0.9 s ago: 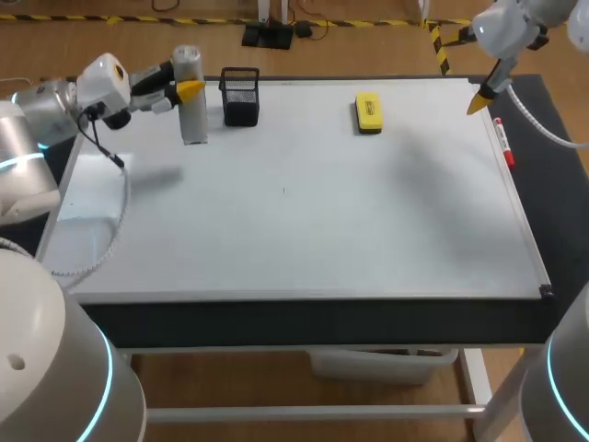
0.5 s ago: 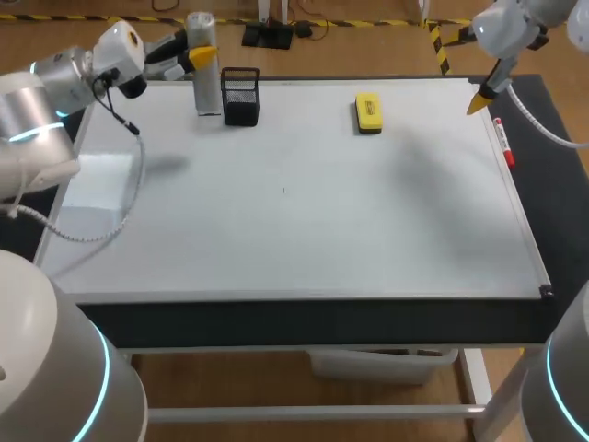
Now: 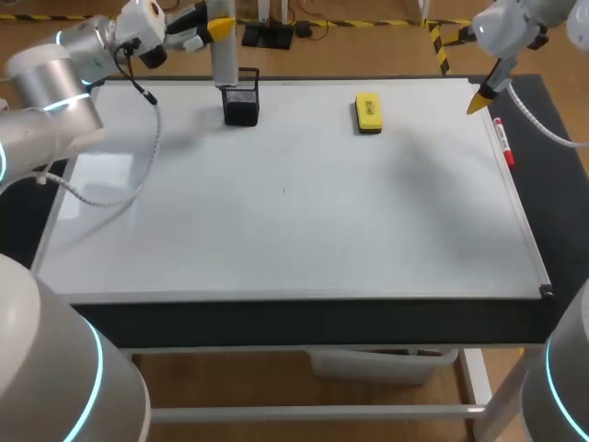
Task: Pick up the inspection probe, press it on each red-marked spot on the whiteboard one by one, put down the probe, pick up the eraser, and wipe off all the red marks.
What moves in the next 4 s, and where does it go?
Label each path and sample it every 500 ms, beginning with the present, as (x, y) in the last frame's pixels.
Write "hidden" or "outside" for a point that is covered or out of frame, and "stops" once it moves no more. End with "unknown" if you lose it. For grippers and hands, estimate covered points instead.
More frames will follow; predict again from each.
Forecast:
gray cylindrical inspection probe: (223, 35) (229, 40) (236, 45) (239, 53) (240, 62) (241, 70) (241, 73) stops
robot's left gripper: (226, 10) (234, 8) (240, 14) (244, 24) (246, 37) (247, 45) (246, 48) (244, 51) (236, 52)

